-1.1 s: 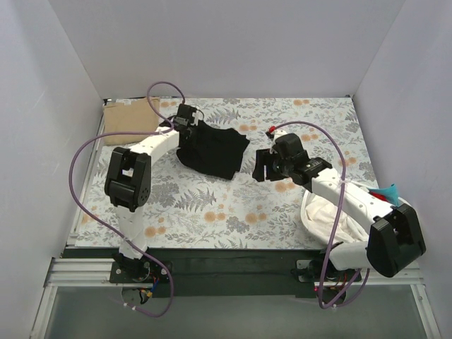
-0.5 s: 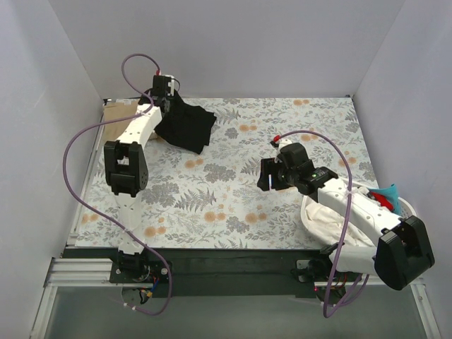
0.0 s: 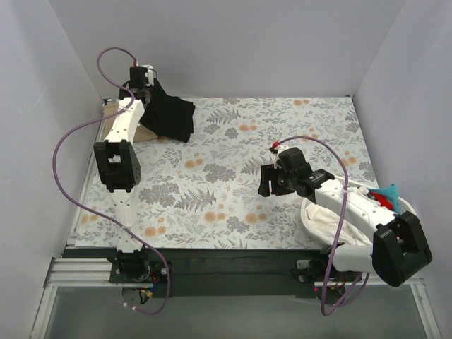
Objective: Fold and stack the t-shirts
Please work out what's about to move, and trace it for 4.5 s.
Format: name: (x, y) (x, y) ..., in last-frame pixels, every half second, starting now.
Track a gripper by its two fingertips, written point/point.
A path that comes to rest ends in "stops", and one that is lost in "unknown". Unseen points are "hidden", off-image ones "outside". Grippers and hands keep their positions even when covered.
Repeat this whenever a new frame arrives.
black folded t-shirt: (165, 114) (143, 105) (139, 102) (136, 102) (134, 100) (131, 99) (135, 111) (133, 116) stops
robot's left gripper: (151, 107)/(151, 107) (132, 99)/(133, 99) (133, 94)/(133, 93) (129, 93)/(129, 93) (126, 91)/(126, 91) (121, 90)/(121, 90) (114, 102)/(117, 95) (103, 114)/(110, 93) (149, 154)/(162, 135) (161, 180)/(173, 162)
robot's right gripper: (259, 190)/(275, 188) (261, 201)/(276, 199) (260, 203)/(275, 201) (259, 207)/(274, 206) (257, 209)/(272, 207) (256, 211)/(271, 209) (256, 213)/(271, 211) (256, 212)/(271, 210) (257, 200)/(273, 198) (260, 192)/(276, 190)

